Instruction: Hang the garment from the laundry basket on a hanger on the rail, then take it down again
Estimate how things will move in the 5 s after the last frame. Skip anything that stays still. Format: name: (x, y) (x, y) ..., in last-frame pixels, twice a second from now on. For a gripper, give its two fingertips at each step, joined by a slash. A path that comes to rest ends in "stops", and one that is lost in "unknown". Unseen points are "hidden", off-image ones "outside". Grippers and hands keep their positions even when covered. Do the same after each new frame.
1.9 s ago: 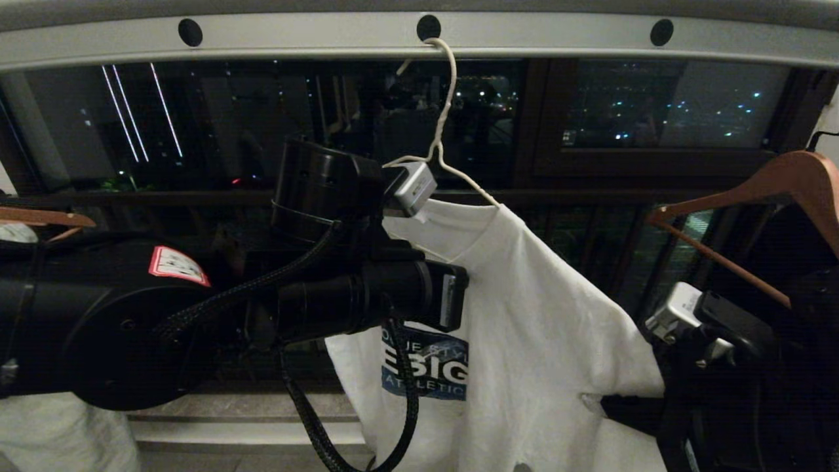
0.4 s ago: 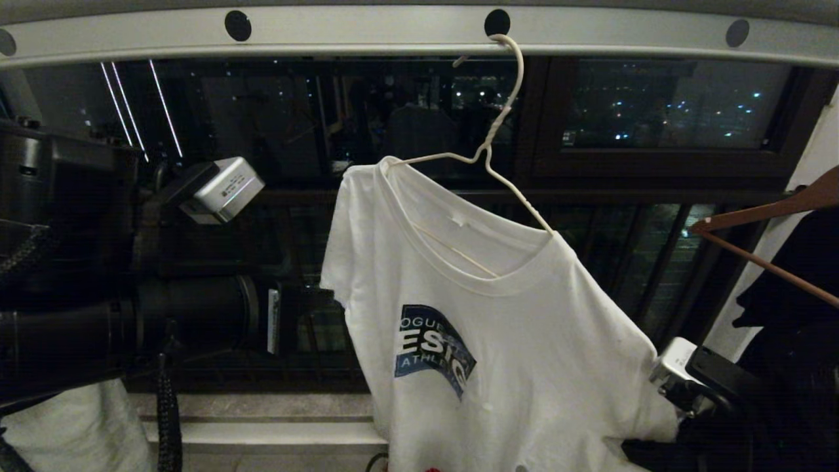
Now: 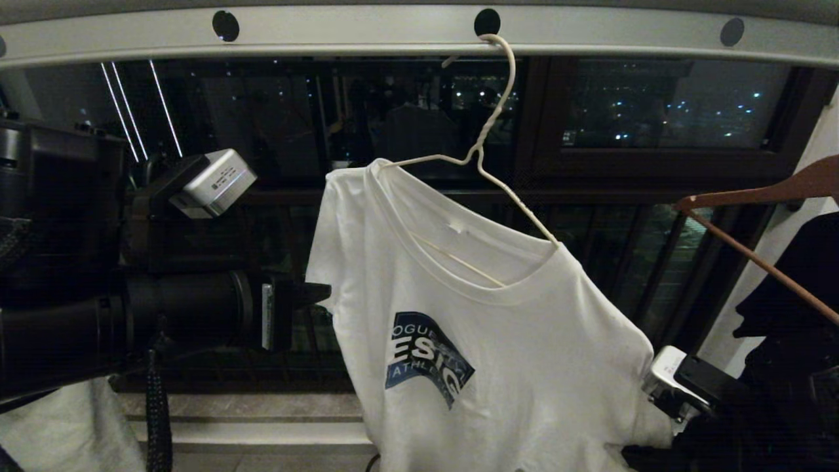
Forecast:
white printed T-shirt: (485, 346) (476, 351) (505, 349) (478, 343) (452, 336) (509, 348) (516, 356) (503, 354) (488, 350) (473, 346) (494, 351)
white wire hanger: (485, 218) (477, 217) (475, 210) (460, 206) (445, 202) (485, 209) (497, 219) (484, 216) (468, 211) (452, 206) (470, 212)
robot's left gripper: (326, 284)/(328, 284) (326, 285)/(329, 285) (327, 295)/(329, 295) (315, 306)/(318, 307) (283, 318)/(285, 319) (113, 414)/(115, 415) outside outside outside outside outside
robot's right gripper: (617, 453)/(618, 451) (615, 438)/(620, 430) (627, 419)/(659, 375) (657, 409)/(701, 349) (751, 341)/(777, 313) outside outside outside outside outside outside

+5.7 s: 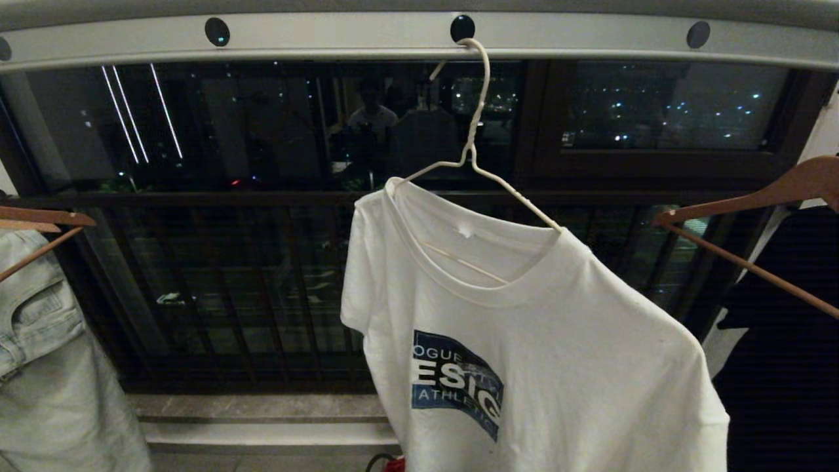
white printed T-shirt: (530, 359) (511, 358) (482, 350) (475, 345) (479, 344) (485, 345) (495, 350) (505, 356) (475, 346) (472, 341) (471, 339)
white wire hanger: (501, 223) (487, 222) (461, 216) (454, 212) (459, 212) (464, 212) (472, 217) (479, 223) (455, 212) stops
robot's right gripper: outside outside outside outside outside outside outside outside (638, 140)/(639, 139) (490, 155)/(522, 144) (403, 150)/(469, 132)

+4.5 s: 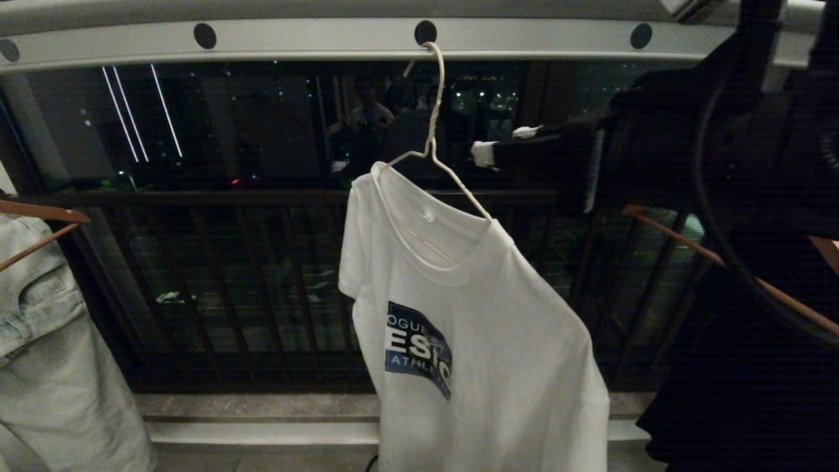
white printed T-shirt: (472, 341) (471, 339) (470, 337) (471, 334) (477, 328) (479, 324) (477, 321) (498, 332) (520, 349) (526, 387) (506, 396)
white wire hanger: (451, 207) (454, 206) (457, 205) (463, 200) (469, 190) (470, 187) (474, 179) (499, 189) (528, 210) (536, 268) (516, 283)
robot's right gripper: (481, 156)/(516, 144) (400, 148)/(466, 131) (399, 148)/(468, 130) (419, 151)/(448, 143) (433, 149)/(436, 148) (437, 142)/(441, 141) (436, 127)/(439, 126) (446, 123)/(450, 122) (467, 147)/(471, 146) (480, 213)/(483, 212) (471, 217)/(474, 216)

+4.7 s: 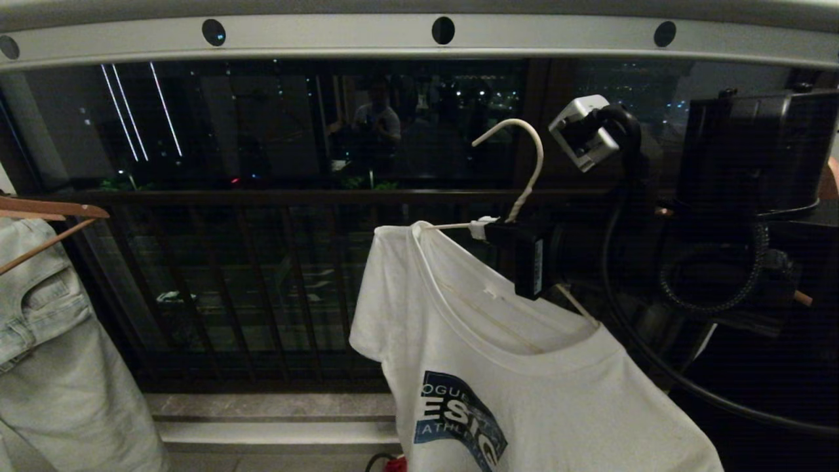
white printed T-shirt: (522, 404) (492, 389) (492, 390) (494, 392) (494, 392) (490, 388) (485, 385) stops
white wire hanger: (531, 291) (503, 276) (501, 277) (502, 279) (501, 279) (497, 276) (487, 278) (485, 282) (482, 283) stops
robot's left gripper: outside outside outside outside (99, 354)/(101, 356) (321, 295)/(322, 296) (349, 276)/(376, 287) (358, 257)/(407, 268) (355, 255)/(409, 262) (357, 256)/(413, 263) (350, 254)/(396, 259)
robot's right gripper: (478, 230)/(481, 228) (462, 226)/(465, 225) (461, 233)/(464, 232) (463, 235)/(466, 234) (462, 237)/(465, 235) (460, 231)/(463, 230) (454, 239)/(457, 238) (451, 242)/(454, 241) (446, 244)/(449, 243) stops

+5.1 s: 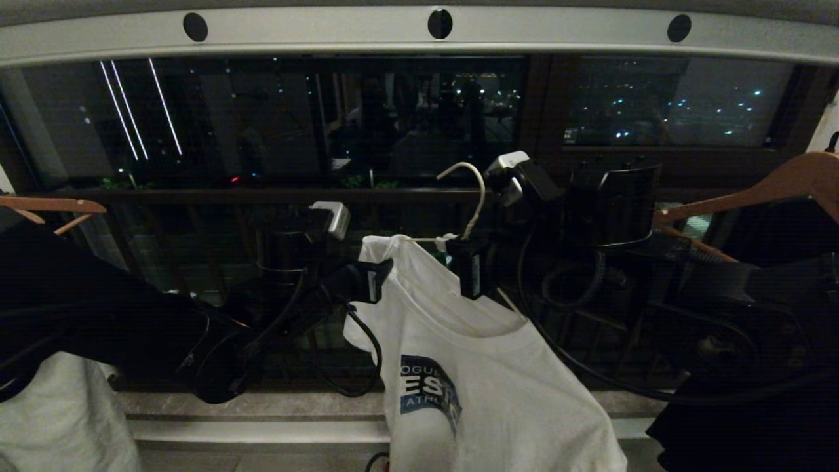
white printed T-shirt: (480, 385) (474, 374) (461, 367) (439, 367) (435, 379) (433, 394) (421, 408) (409, 422) (403, 432) (405, 437) (407, 442)
white wire hanger: (477, 285) (475, 283) (460, 287) (442, 284) (437, 275) (438, 264) (447, 253) (455, 242) (460, 236) stops
robot's left gripper: (354, 254)/(390, 258) (360, 246)/(362, 246) (338, 229)/(340, 229) (327, 235)/(329, 234) (348, 255)/(350, 254) (366, 278)/(368, 278) (379, 292)/(381, 292) (383, 307)/(385, 307) (402, 337)/(403, 338) (410, 349)/(412, 350) (395, 349)/(423, 357)
robot's right gripper: (442, 245)/(445, 243) (442, 245)/(445, 244) (439, 251)/(442, 250) (439, 252)/(442, 250) (437, 251)/(440, 250) (437, 230)/(439, 229) (436, 227)/(439, 226) (454, 213)/(457, 212) (462, 205)/(464, 204) stops

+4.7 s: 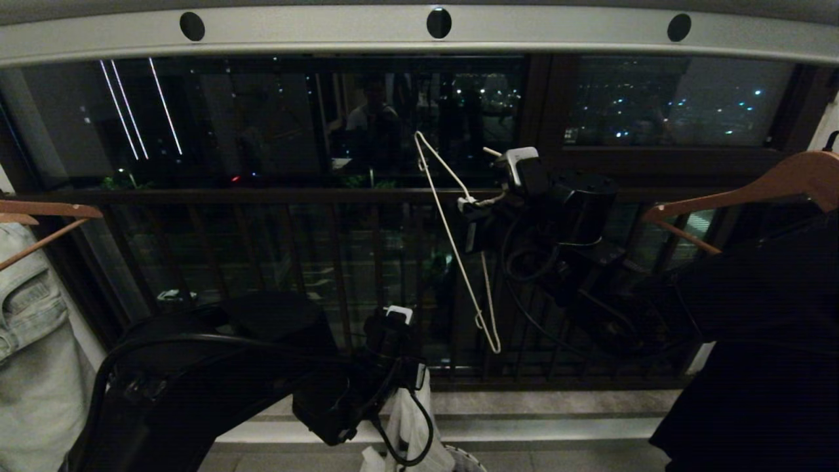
white wire hanger: (461, 236) (465, 246) (468, 257) (477, 270) (506, 279) (535, 259) (503, 223) (472, 204) (466, 195) (470, 188) (474, 181)
robot's left gripper: (404, 348)/(418, 352) (390, 345)/(426, 355) (396, 329)/(405, 331) (374, 302)/(376, 303) (313, 265)/(316, 266) (211, 211)/(214, 212) (126, 170)/(130, 172) (57, 142)/(60, 143) (32, 133)/(35, 135) stops
robot's right gripper: (462, 205)/(465, 204) (462, 206)/(465, 205) (463, 213)/(465, 212) (470, 243)/(472, 242) (484, 243)/(487, 242) (516, 201)/(521, 199) (476, 150)/(481, 149) (434, 153)/(439, 152) (444, 139)/(448, 138) (445, 135)/(449, 133) (453, 137)/(456, 135)

